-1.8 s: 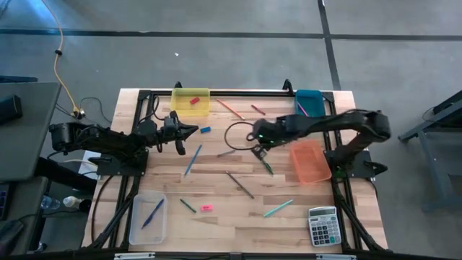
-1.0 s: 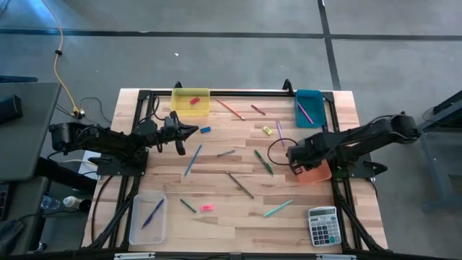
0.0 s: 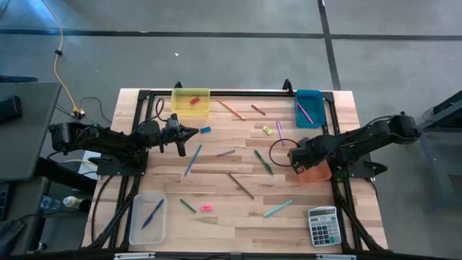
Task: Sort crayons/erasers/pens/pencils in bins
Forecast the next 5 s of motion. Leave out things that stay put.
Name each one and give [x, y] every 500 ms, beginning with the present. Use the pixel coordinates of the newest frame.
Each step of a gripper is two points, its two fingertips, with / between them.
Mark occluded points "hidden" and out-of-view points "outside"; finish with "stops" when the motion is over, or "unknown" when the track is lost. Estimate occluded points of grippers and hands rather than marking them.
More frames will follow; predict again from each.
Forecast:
robot's left gripper: [199, 131]/[199, 131] [200, 134]/[200, 134] [201, 135]/[201, 135] [208, 142]/[208, 142] [207, 147]/[207, 148] [198, 156]/[199, 157] [191, 160]/[194, 164] [186, 163]/[191, 167] [185, 164]/[189, 167] [184, 166]/[185, 167] [181, 164]/[181, 164]
robot's right gripper: [307, 163]/[310, 161] [310, 162]/[310, 161] [288, 146]/[288, 146] [273, 147]/[273, 147] stops

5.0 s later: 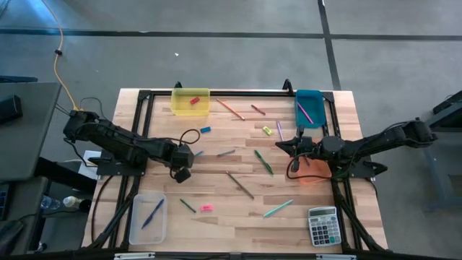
blue pencil: [188, 161] [198, 159] [213, 162] [213, 162] [213, 162] [213, 162] [214, 162] [222, 154] [227, 149] stops
gray crayon: [226, 153] [226, 153] [226, 149] [224, 142] [224, 136] [224, 135] [223, 134] [224, 131] [225, 125] [227, 119] [229, 113]
robot's left gripper: [181, 164]/[181, 164] [191, 164]/[191, 164] [200, 163]/[200, 163] [211, 156]/[211, 159] [209, 157]/[208, 158] [206, 157]/[206, 161] [207, 157]/[206, 161] [206, 162]/[206, 164] [210, 162]/[211, 165] [214, 157]/[218, 161] [216, 160]/[218, 163]
robot's right gripper: [275, 143]/[275, 143] [275, 143]/[275, 143] [272, 140]/[272, 140] [269, 138]/[269, 138] [270, 120]/[270, 120] [262, 123]/[262, 123] [247, 124]/[247, 124] [240, 131]/[240, 131] [239, 132]/[239, 132] [240, 129]/[240, 129] [240, 127]/[240, 127]

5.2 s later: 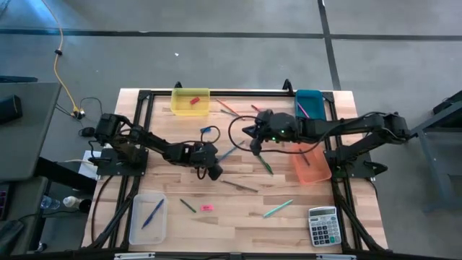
blue pencil: [230, 152] [232, 152] [233, 152] [235, 153] [235, 152] [234, 151] [240, 143] [270, 119] [301, 108] [302, 109] [305, 109]
robot's left gripper: [216, 160]/[216, 161] [216, 160]/[216, 160] [216, 160]/[216, 160] [217, 159]/[217, 159] [218, 159]/[218, 159] [217, 158]/[218, 161] [205, 139]/[208, 142] [196, 134]/[196, 134] stops
robot's right gripper: [243, 129]/[243, 129] [249, 146]/[250, 142] [249, 152]/[249, 144] [248, 153]/[248, 147] [247, 153]/[247, 151] [247, 153]/[247, 152] [246, 149]/[246, 148] [283, 124]/[283, 124] [314, 117]/[314, 117] stops

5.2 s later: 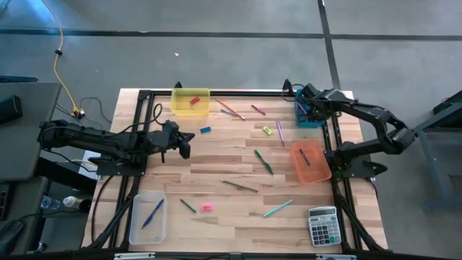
robot's left gripper: [195, 135]/[195, 135] [197, 140]/[197, 140] [199, 140]/[199, 140] [197, 146]/[197, 146] [200, 148]/[200, 148] [202, 131]/[202, 131] [202, 133]/[202, 133] [203, 135]/[203, 135] [209, 141]/[210, 141] stops
robot's right gripper: [314, 118]/[318, 118] [288, 111]/[289, 110] [269, 114]/[269, 114] [278, 126]/[278, 126] [272, 131]/[273, 131] [269, 136]/[275, 132] [267, 135]/[272, 131] [264, 135]/[265, 134] [247, 134]/[247, 133] [240, 132]/[241, 132] [260, 137]/[265, 132]

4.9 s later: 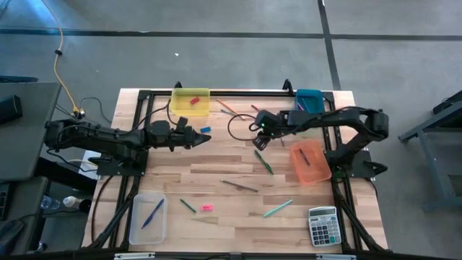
yellow-green eraser: hidden hidden hidden hidden [224, 131] [223, 133] [223, 135] [221, 132] [216, 119] [205, 108] [190, 99]
robot's left gripper: [210, 139]/[211, 138] [210, 139]/[211, 138] [210, 138]/[211, 136] [210, 138]/[211, 136] [216, 139]/[217, 136] [219, 135]/[220, 133] [219, 136]/[220, 134] [220, 138]/[220, 137] [216, 123]/[217, 123] [205, 107]/[205, 107] [189, 98]/[189, 98]
robot's right gripper: [260, 136]/[263, 132] [261, 141]/[266, 136] [263, 140]/[264, 139] [245, 139]/[246, 138] [226, 135]/[227, 134] [227, 137]/[227, 135] [226, 141]/[227, 139] [224, 139]/[225, 137] [226, 138]/[227, 134] [223, 116]/[223, 116] [214, 112]/[214, 112]

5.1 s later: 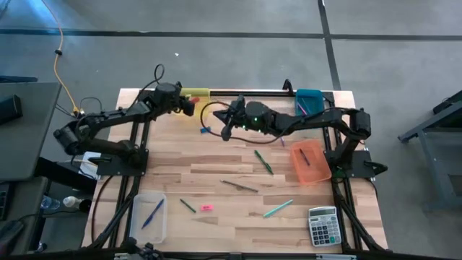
green pen: [263, 162] [263, 162] [263, 162] [263, 162] [263, 162] [263, 162] [263, 162] [263, 162] [260, 161] [244, 155] [230, 147]
robot's left gripper: [187, 98]/[188, 98] [191, 106]/[192, 107] [193, 107]/[196, 108] [193, 105]/[197, 106] [189, 105]/[190, 105] [194, 122]/[194, 122] [196, 130]/[196, 130] [196, 132]/[196, 132] [196, 133]/[196, 133] [197, 132]/[197, 132] [204, 135]/[204, 137]
robot's right gripper: [214, 113]/[214, 113] [210, 125]/[210, 125] [223, 119]/[223, 119] [240, 125]/[240, 125] [255, 131]/[255, 131] [257, 155]/[257, 155] [267, 165]/[273, 161] [266, 168]/[271, 165] [266, 169]/[267, 169] [245, 160]/[245, 159] [231, 152]/[231, 151]

